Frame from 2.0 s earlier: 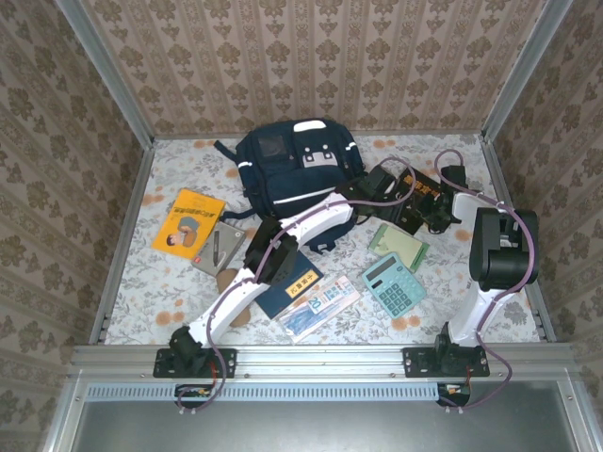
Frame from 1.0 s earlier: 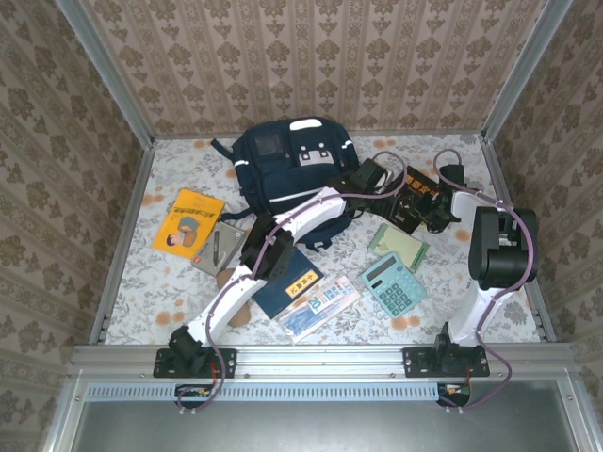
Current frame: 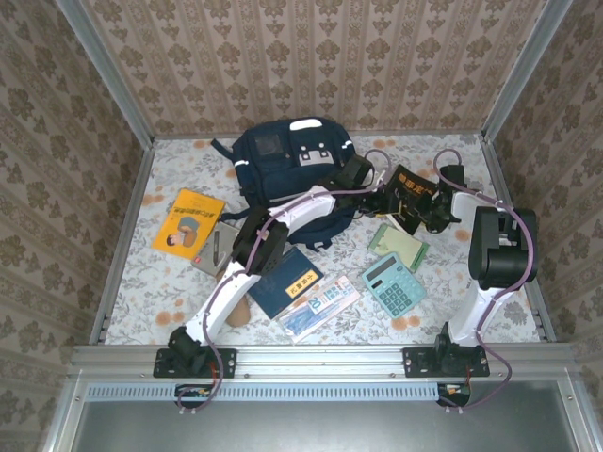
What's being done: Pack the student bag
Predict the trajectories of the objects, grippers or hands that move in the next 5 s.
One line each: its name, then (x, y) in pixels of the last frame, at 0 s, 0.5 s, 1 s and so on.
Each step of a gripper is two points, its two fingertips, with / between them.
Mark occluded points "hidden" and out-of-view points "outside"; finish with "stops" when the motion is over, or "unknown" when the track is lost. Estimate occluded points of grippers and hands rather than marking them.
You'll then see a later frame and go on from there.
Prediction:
black book: (410, 199) (406, 185) (405, 172) (401, 170) (399, 184) (395, 196) (389, 197) (383, 198) (357, 193) (331, 188) hidden
robot's left gripper: (393, 213)/(401, 212) (391, 202)/(394, 201) (390, 180)/(391, 178) (384, 187)/(388, 183) (326, 189)/(342, 189) (306, 203)/(321, 216) (307, 194)/(320, 211) (317, 204)/(317, 205) (322, 171)/(322, 171) (321, 159)/(322, 159) (325, 156)/(325, 156)
robot's right gripper: (410, 212)/(419, 221) (405, 201)/(418, 219) (403, 173)/(408, 197) (404, 169)/(403, 172) (403, 184)/(404, 187) (397, 197)/(399, 200) (391, 199)/(393, 202) (391, 200)/(392, 203) (380, 206)/(381, 209) (338, 192)/(339, 195) (321, 177)/(323, 180)

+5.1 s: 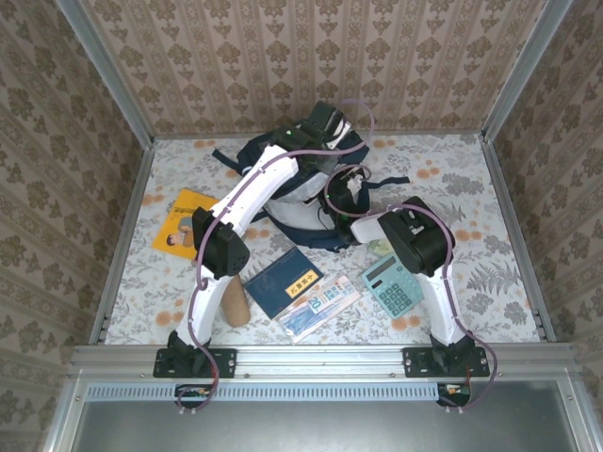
flat stationery packet: (319, 309) (319, 309) (319, 309) (319, 309) (319, 309) (319, 309) (319, 309) (313, 307) (312, 299) (312, 291) (313, 290)
robot's left gripper: (326, 156)/(326, 156) (319, 151)/(319, 151) (319, 150)/(320, 150) (317, 151)/(317, 151) (318, 168)/(318, 168) (299, 171)/(316, 176) (253, 236)/(273, 235) (249, 255)/(268, 252) (255, 263)/(272, 258) (252, 268)/(270, 263) (252, 270)/(271, 266)
robot's right gripper: (320, 177)/(321, 180) (309, 155)/(310, 158) (311, 156)/(316, 171) (322, 165)/(328, 184) (334, 187)/(356, 206) (330, 236)/(359, 249) (305, 270)/(326, 279) (294, 277)/(312, 287) (293, 259)/(310, 269) (288, 264)/(305, 272) (285, 270)/(301, 279)

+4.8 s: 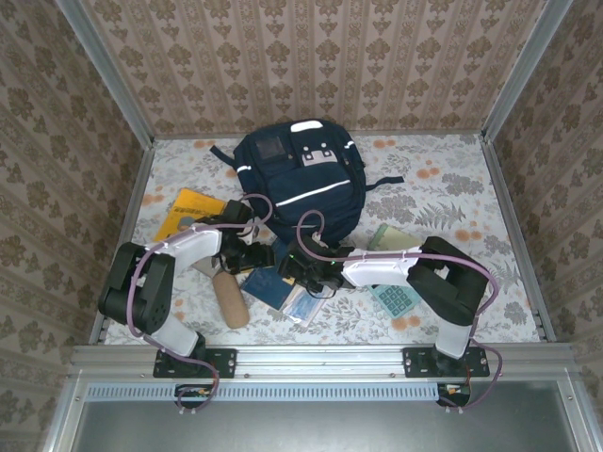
blue book with yellow label: (277, 274) (280, 271) (292, 269) (289, 269) (287, 268) (290, 228) (301, 216) (317, 211) (349, 217) (382, 225) (388, 234)
robot's left gripper: (251, 270)/(270, 265) (259, 269)/(276, 264) (277, 261)/(289, 255) (275, 267)/(286, 264) (274, 265)/(276, 265) (278, 232)/(279, 231) (292, 208)/(293, 207) (295, 218)/(296, 217) (289, 207)/(300, 204) (310, 198)/(324, 206) (314, 199)/(327, 213)
robot's right gripper: (284, 271)/(301, 280) (288, 269)/(302, 277) (291, 265)/(304, 273) (290, 265)/(303, 273) (287, 261)/(306, 273) (300, 235)/(321, 251) (300, 208)/(309, 225) (310, 210)/(310, 211) (352, 210)/(352, 212) (385, 225)/(386, 226) (389, 231)/(390, 233)

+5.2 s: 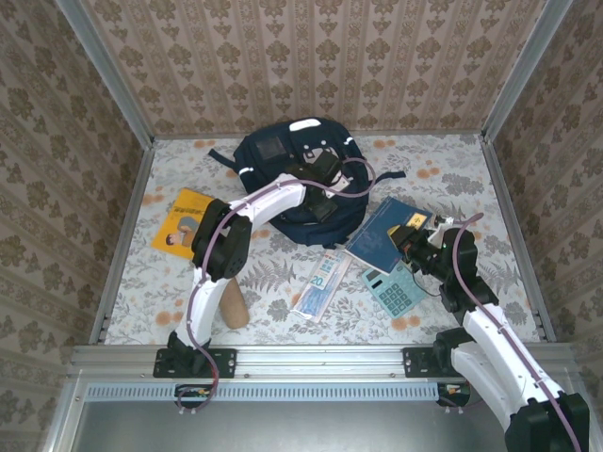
blue book with yellow label: (388, 235) (389, 227) (364, 209) hidden hidden hidden hidden hidden hidden hidden hidden
robot's left gripper: (314, 199)/(326, 212) (320, 198)/(320, 198) (313, 160)/(313, 160) (319, 165)/(319, 165) (321, 165)/(321, 165) (318, 164)/(318, 164) (310, 166)/(322, 169) (237, 161)/(260, 158) (159, 210)/(179, 195) (158, 227)/(175, 210) (177, 237)/(190, 218)
robot's right gripper: (389, 231)/(390, 233) (389, 225)/(389, 227) (367, 208)/(368, 210) (330, 182)/(330, 184) (317, 165)/(318, 168) (319, 171)/(324, 190) (329, 186)/(338, 208) (335, 192)/(355, 211) (282, 202)/(310, 209) (241, 209)/(270, 210) (223, 212)/(252, 212)

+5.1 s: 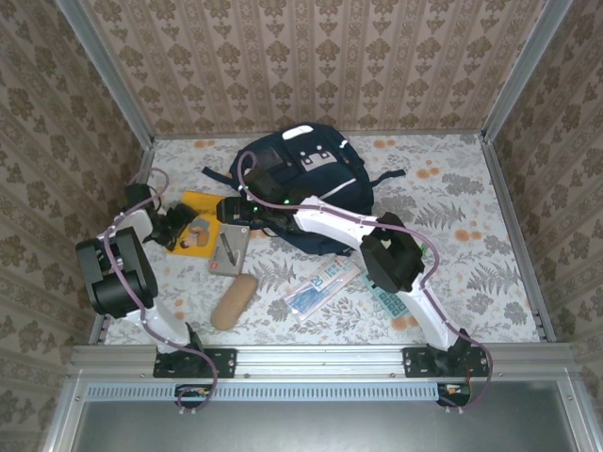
navy backpack: (305, 186) (305, 186) (305, 186) (313, 183) (320, 180) stops
yellow book: (197, 224) (205, 225) (206, 225) (215, 222) (223, 219) (222, 219) (223, 218) (221, 217) (216, 213) (218, 200) (220, 187)
grey box with pen picture: (229, 250) (244, 249) (245, 250) (251, 256) (255, 261) stops
robot's left gripper: (182, 238)/(195, 219) (193, 240)/(206, 221) (193, 242)/(206, 222) (212, 237)/(226, 219) (211, 238)/(224, 220) (202, 238)/(210, 228) (205, 240)/(212, 232) (207, 238)/(211, 233) (205, 236)/(210, 231) (206, 235)/(211, 229) (202, 215)/(212, 195)
robot's right gripper: (221, 213)/(250, 214) (212, 209)/(240, 209) (209, 214)/(235, 217) (238, 228)/(266, 231) (246, 217)/(274, 216) (226, 205)/(250, 201) (229, 217)/(248, 215) (229, 212)/(245, 215) (221, 216)/(230, 220) (229, 235)/(232, 236) (227, 213)/(230, 214)

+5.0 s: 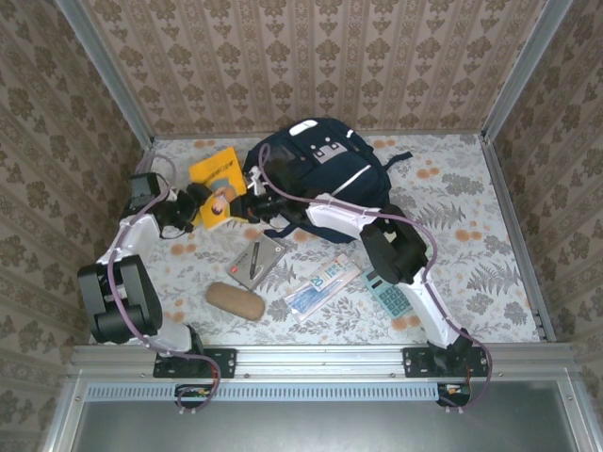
yellow book: (220, 187) (234, 178) (247, 169) (263, 163) (285, 169) (374, 187) (422, 209) (417, 213) (406, 216) (367, 212) (338, 181)
robot's left gripper: (202, 215)/(212, 196) (226, 186)/(228, 174) (226, 166)/(226, 164) (238, 169)/(238, 167) (259, 170)/(260, 165) (294, 163)/(306, 160) (341, 190)/(353, 196) (341, 199)/(352, 209) (344, 195)/(344, 195) (319, 153)/(320, 153) (325, 157)/(325, 157)
robot's right gripper: (227, 214)/(230, 215) (242, 194)/(244, 196) (246, 187)/(253, 194) (275, 164)/(282, 172) (292, 166)/(293, 168) (377, 185)/(379, 188) (424, 208)/(426, 211) (423, 216)/(424, 220) (414, 214)/(415, 218) (372, 209)/(374, 212) (343, 179)/(344, 182)

